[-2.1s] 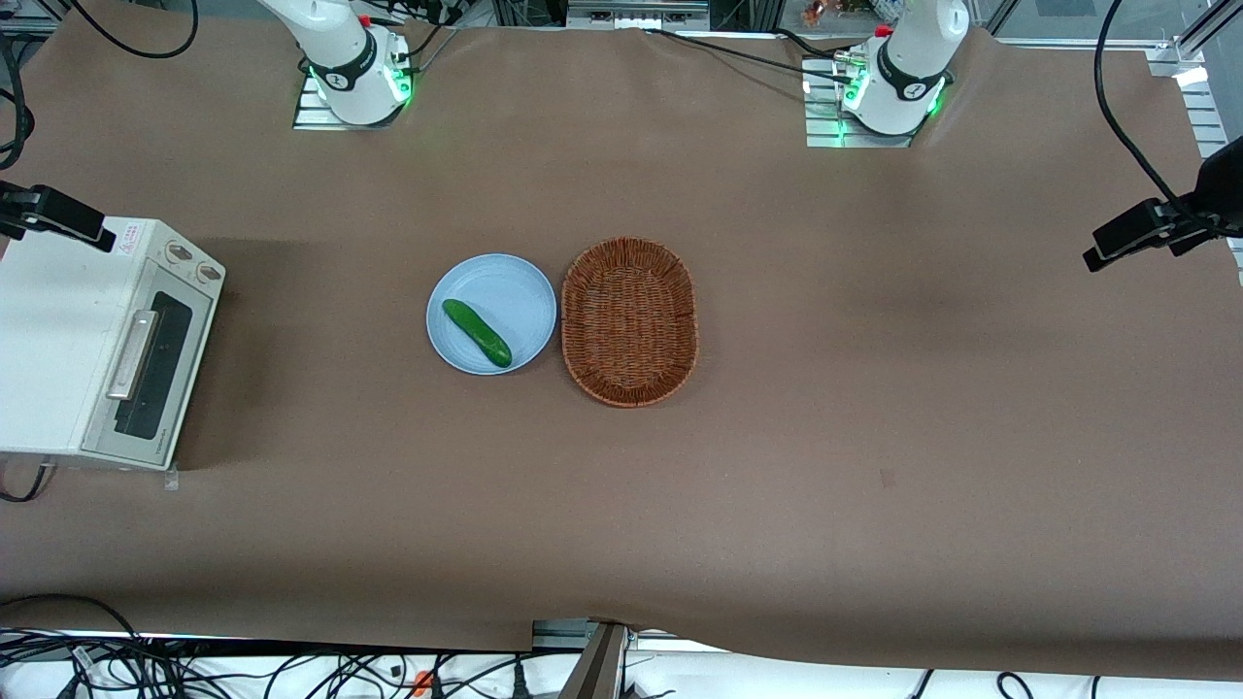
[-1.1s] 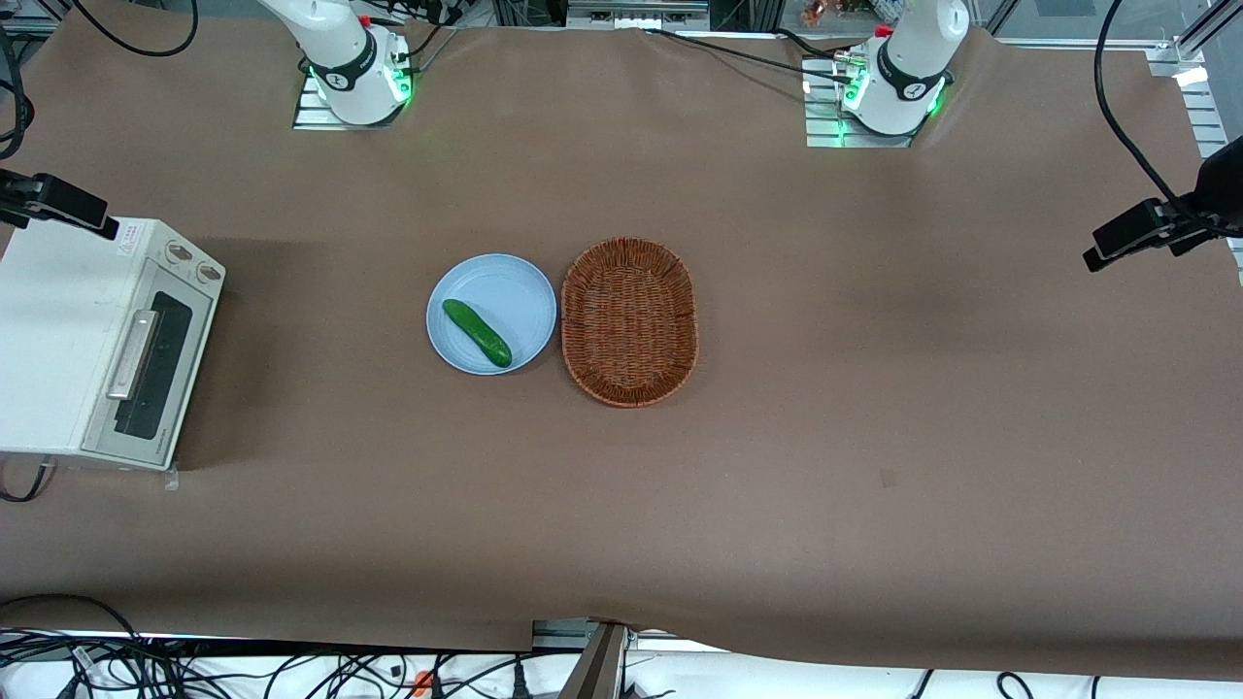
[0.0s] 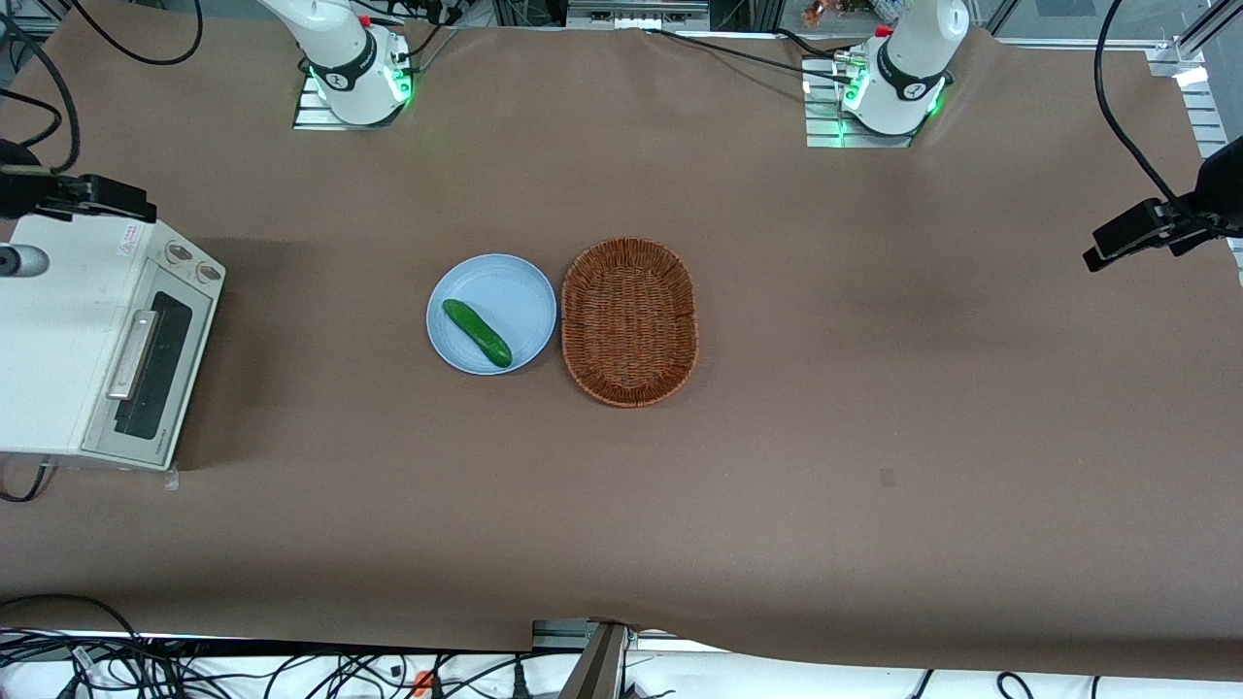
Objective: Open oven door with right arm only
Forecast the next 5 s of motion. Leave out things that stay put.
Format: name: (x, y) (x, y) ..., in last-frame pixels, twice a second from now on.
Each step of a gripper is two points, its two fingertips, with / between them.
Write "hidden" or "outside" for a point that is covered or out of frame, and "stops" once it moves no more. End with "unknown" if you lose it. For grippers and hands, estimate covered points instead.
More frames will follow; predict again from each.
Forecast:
gripper: (74, 213)/(150, 215) (137, 242)/(204, 242) (165, 261)/(229, 261) (172, 286)/(211, 282) (178, 313)/(178, 313) (146, 326)/(146, 326) (133, 334)/(133, 333) (130, 333)/(131, 332) (136, 333)/(136, 333) (161, 339)/(161, 338) (191, 345)/(191, 345)

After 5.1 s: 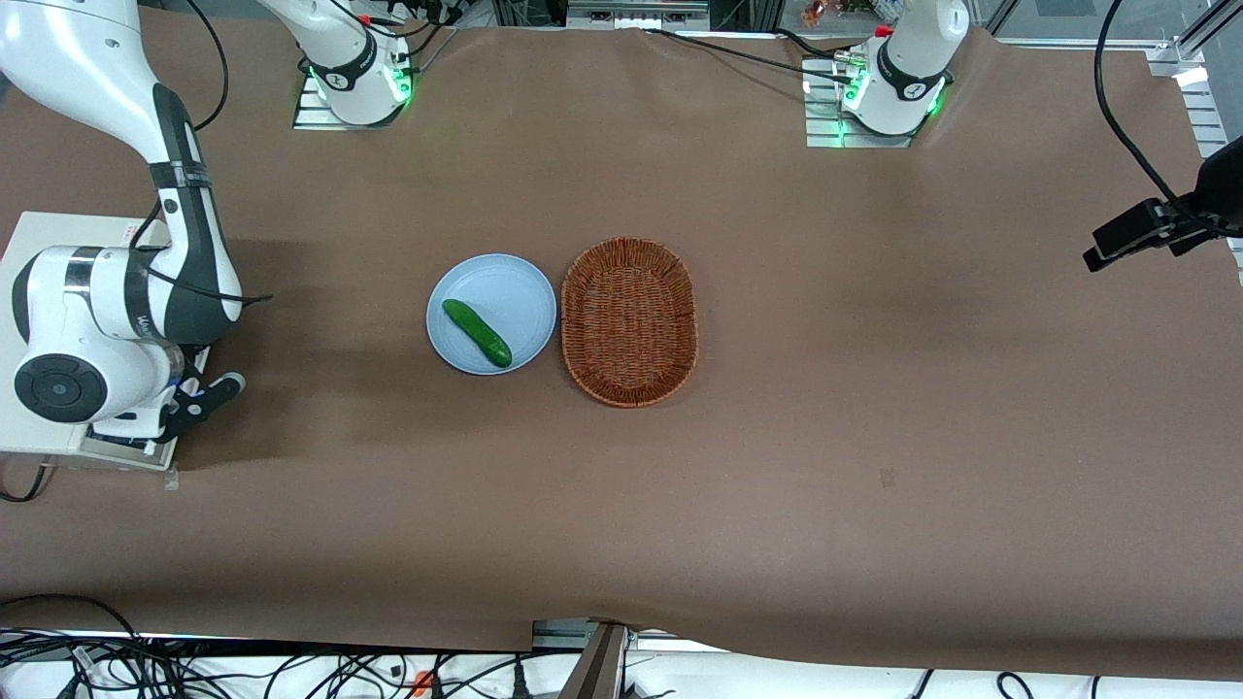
toaster oven door: (165, 373) (194, 375) (210, 378) (225, 382) (236, 384) stops
gripper: (196, 346)/(197, 346) (251, 362)/(252, 361) (282, 373)/(282, 372) (294, 376)/(295, 376) (332, 370)/(333, 370) (335, 375)/(337, 375) (264, 386)/(300, 373) (192, 372)/(246, 354) (121, 331)/(186, 327) (56, 293)/(129, 297) (24, 268)/(100, 272)

